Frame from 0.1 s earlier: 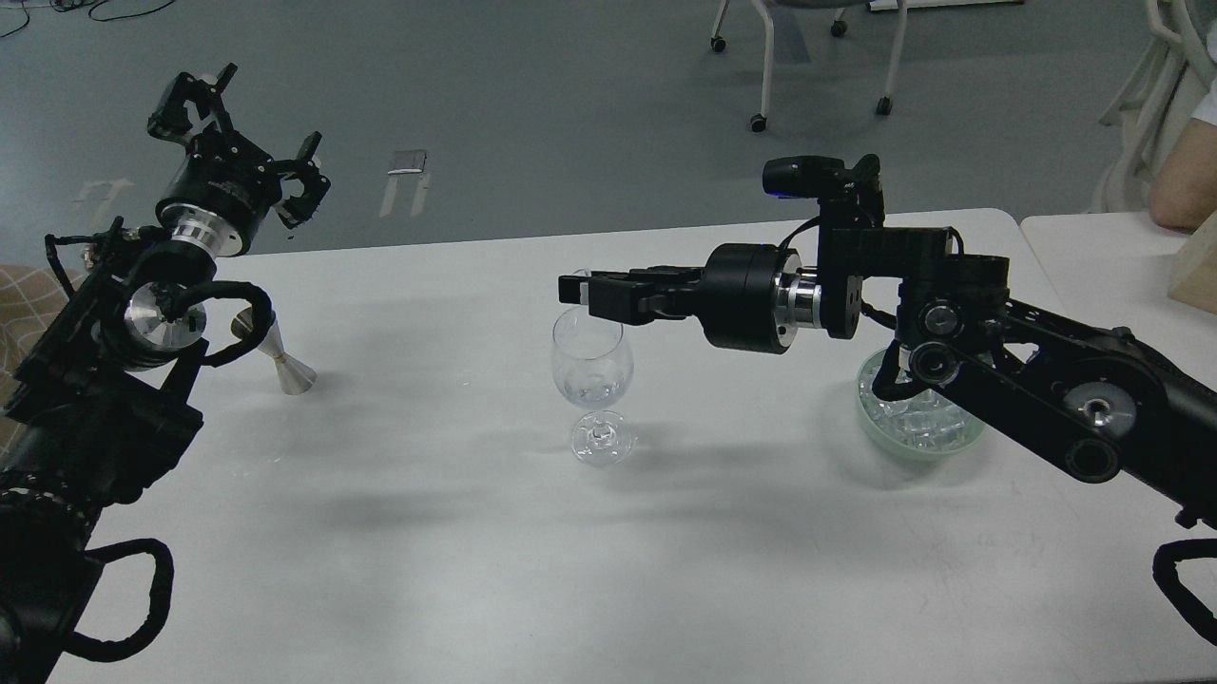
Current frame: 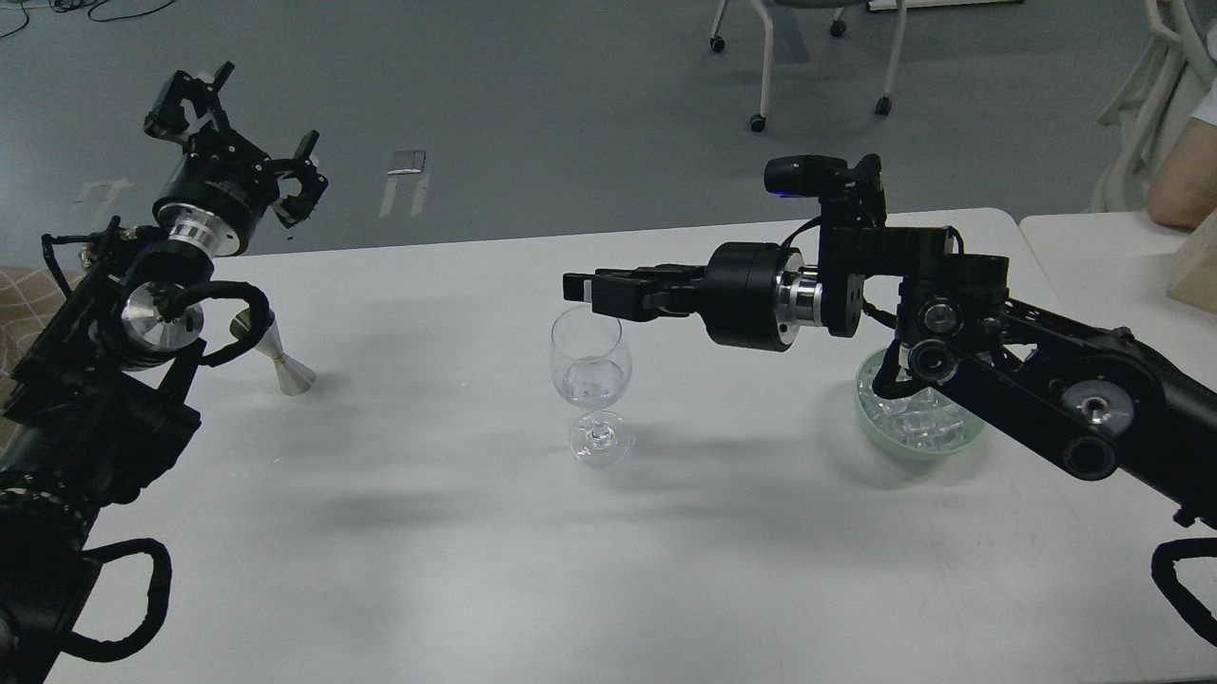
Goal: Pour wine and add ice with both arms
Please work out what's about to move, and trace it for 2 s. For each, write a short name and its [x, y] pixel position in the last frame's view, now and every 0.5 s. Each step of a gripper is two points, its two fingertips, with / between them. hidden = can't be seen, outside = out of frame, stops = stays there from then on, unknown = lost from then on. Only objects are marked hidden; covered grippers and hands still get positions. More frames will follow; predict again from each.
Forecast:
clear ice cube: [588, 315] [589, 342] [591, 369] [591, 384] [591, 384]
robot's left gripper: [228, 69]/[308, 130] [231, 68]/[310, 130] [227, 65]/[307, 127] [250, 58]/[331, 121] unknown
robot's right gripper: [565, 293]/[596, 288] [570, 152]/[628, 164] outside outside unknown

